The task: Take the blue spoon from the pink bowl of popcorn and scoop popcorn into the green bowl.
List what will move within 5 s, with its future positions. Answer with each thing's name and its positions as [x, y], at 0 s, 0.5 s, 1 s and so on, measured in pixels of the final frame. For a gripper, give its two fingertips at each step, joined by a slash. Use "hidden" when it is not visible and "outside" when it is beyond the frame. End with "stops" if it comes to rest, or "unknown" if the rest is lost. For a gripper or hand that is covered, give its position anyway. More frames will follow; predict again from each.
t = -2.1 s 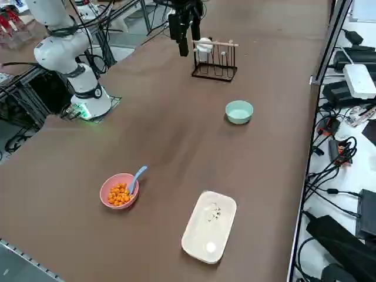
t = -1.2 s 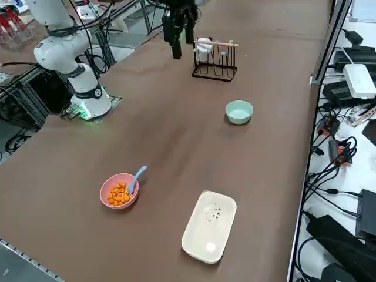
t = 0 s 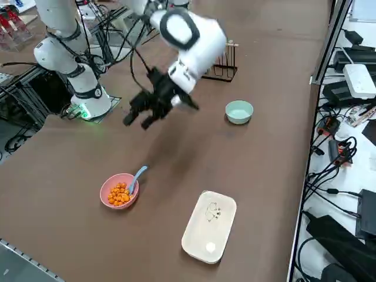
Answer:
blue spoon: [136, 179] [136, 179] [135, 179] [135, 179] [135, 179] [134, 180] [133, 176] [131, 172] [139, 162] [175, 137] [211, 112]
small clump of orange popcorn: [126, 192] [126, 192] [126, 192] [126, 192] [126, 192] [126, 192] [124, 188] [123, 183] [131, 173] [170, 148] [208, 123]
gripper: [126, 122]/[144, 127] [130, 144]/[150, 151] [135, 164]/[151, 171] [130, 168]/[145, 174] [130, 172]/[137, 175] [133, 173]/[136, 175] [131, 171]/[134, 172] [130, 165]/[132, 166] [138, 153]/[140, 155] [176, 124]/[178, 126] [211, 97]/[212, 99]

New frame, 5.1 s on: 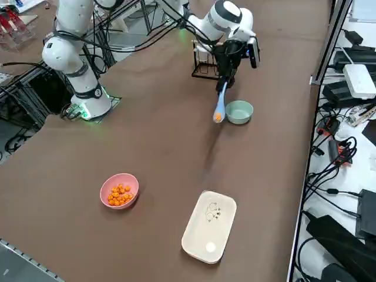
blue spoon: [220, 106] [234, 90] [235, 84] [237, 84] [240, 85] [243, 86] [217, 105] [191, 123] [164, 144] [135, 167] [122, 180]
small clump of orange popcorn: [218, 116] [233, 100] [234, 94] [234, 97] [234, 104] [233, 111] stops
gripper: [219, 92]/[220, 94] [231, 76]/[232, 79] [231, 71]/[232, 72] [236, 73]/[237, 74] [239, 79]/[240, 80] [241, 77]/[242, 77] [219, 80]/[220, 81] [194, 105]/[195, 106] [161, 134]/[162, 135] [135, 154]/[137, 155] [116, 173]/[119, 174]

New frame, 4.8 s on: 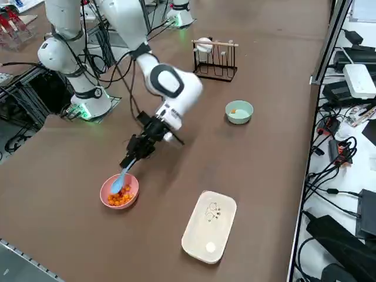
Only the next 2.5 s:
blue spoon: [121, 179] [123, 181] [126, 183] stops
gripper: [124, 166]/[126, 167] [116, 172]/[124, 174] [130, 159]/[145, 162] [149, 135]/[167, 136] [174, 91]/[190, 86] [188, 52]/[202, 40]

